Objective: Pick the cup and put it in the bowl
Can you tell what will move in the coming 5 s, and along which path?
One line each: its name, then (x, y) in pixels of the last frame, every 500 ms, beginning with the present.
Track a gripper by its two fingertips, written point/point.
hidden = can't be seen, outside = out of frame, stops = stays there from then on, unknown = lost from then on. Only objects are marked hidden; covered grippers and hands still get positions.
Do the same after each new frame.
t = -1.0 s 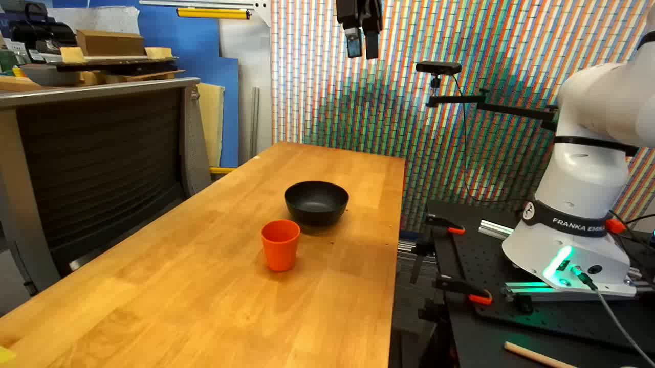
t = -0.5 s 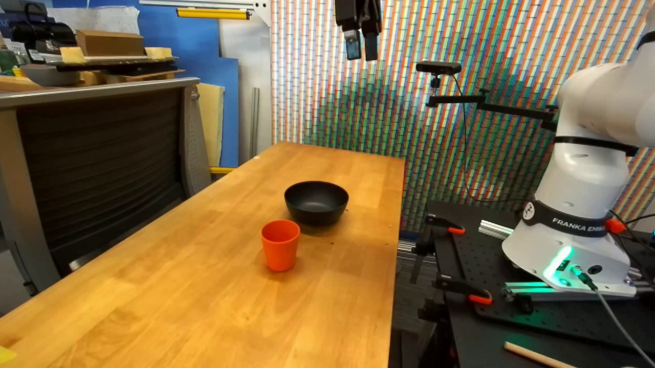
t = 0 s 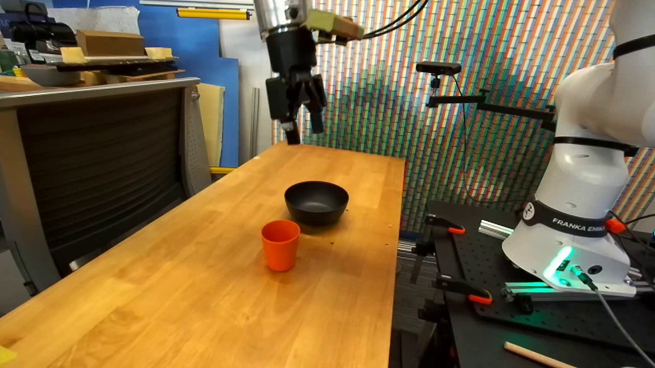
orange cup: (280, 244) (280, 244) (282, 245) (286, 245) (282, 243) (278, 205) (292, 180) (319, 186) (321, 190) (322, 194) (322, 198)
gripper: (319, 132)/(297, 143) (300, 179)/(274, 198) (312, 201)/(287, 223) (315, 224)/(301, 239) (299, 228)/(296, 231) (287, 198)/(286, 199) (310, 153)/(308, 154) (333, 173)/(331, 174) (331, 188)/(329, 189) (331, 173)/(314, 178) (355, 114)/(327, 128)

